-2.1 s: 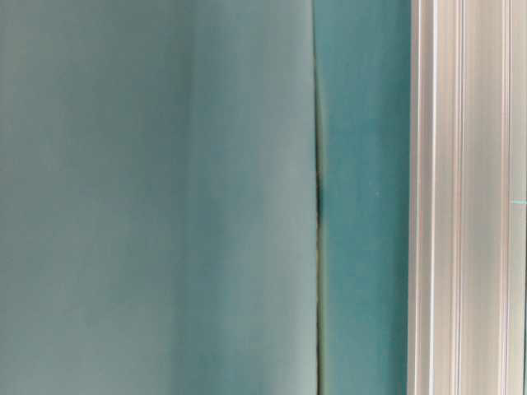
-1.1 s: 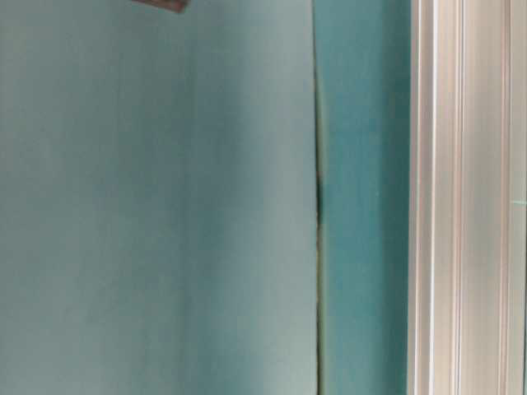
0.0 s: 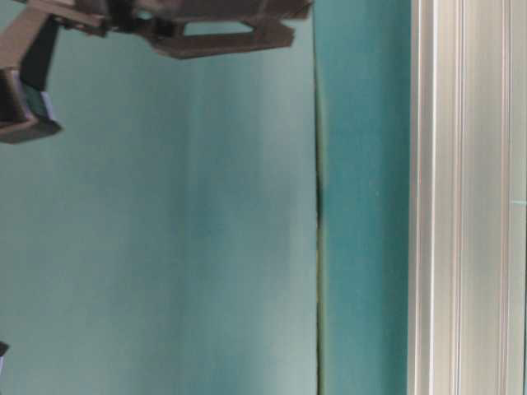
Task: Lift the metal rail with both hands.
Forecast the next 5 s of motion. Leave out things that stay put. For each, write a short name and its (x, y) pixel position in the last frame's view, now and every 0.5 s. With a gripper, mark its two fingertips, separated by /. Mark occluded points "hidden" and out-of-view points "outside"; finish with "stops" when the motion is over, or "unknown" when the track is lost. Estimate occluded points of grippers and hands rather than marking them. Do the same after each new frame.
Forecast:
silver metal rail: (468, 200) (468, 200) (468, 200) (468, 200) (468, 200) (468, 200) (466, 200) (455, 198) (331, 195) (146, 197) hidden
right gripper: (292, 36)/(310, 8) (347, 28)/(375, 4) (395, 23)/(433, 0) (425, 23)/(468, 0) (461, 21)/(505, 0) (475, 16)/(513, 0) (480, 8)/(508, 0) (472, 7)/(497, 0) (349, 0)/(371, 0) (172, 0)/(192, 0) outside
left gripper: outside outside (380, 393)/(410, 393) (418, 393)/(453, 393) (459, 392)/(496, 393) (472, 391)/(506, 393) (475, 393)/(501, 393) (461, 393)/(486, 393) (335, 393)/(357, 393) (161, 393)/(179, 393) outside

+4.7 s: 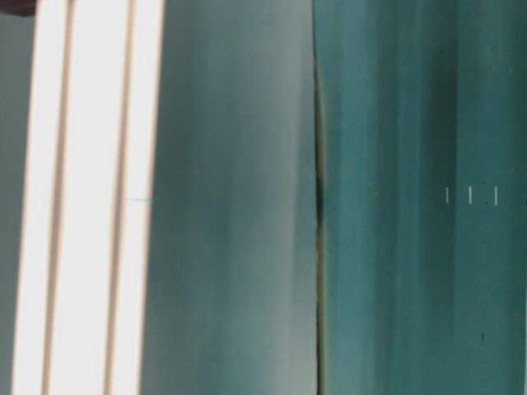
silver metal rail: (88, 197) hidden hidden hidden (114, 202) (259, 196) (376, 198) (438, 202) (461, 204) (465, 203) (468, 201)
right gripper: (111, 0)/(132, 0) outside outside outside (132, 0)/(150, 0) (274, 0)/(293, 0) (390, 1)/(409, 0) (454, 8)/(475, 0) (479, 11)/(499, 0) (484, 8)/(504, 0) (486, 5)/(506, 0)
left gripper: outside outside outside outside (132, 393)/(150, 393) (274, 393)/(293, 393) (391, 393)/(411, 393) (453, 393)/(474, 393) (476, 393)/(496, 393) stops

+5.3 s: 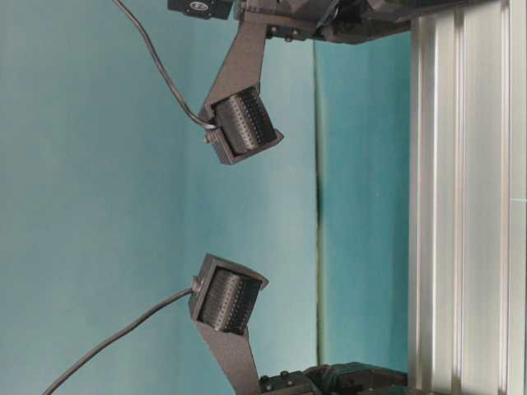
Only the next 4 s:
silver metal rail: (469, 199) (470, 223) (470, 224) (464, 224) stops
right gripper: (486, 4)/(506, 0) (482, 34)/(515, 10) (465, 5)/(507, 0) (292, 2)/(322, 0) (154, 3)/(169, 0) (86, 0)/(91, 0) outside outside outside
left gripper: (478, 393)/(499, 393) (474, 375)/(505, 393) (445, 372)/(482, 393) (282, 383)/(302, 393) (144, 388)/(154, 393) (86, 384)/(91, 393) outside outside outside

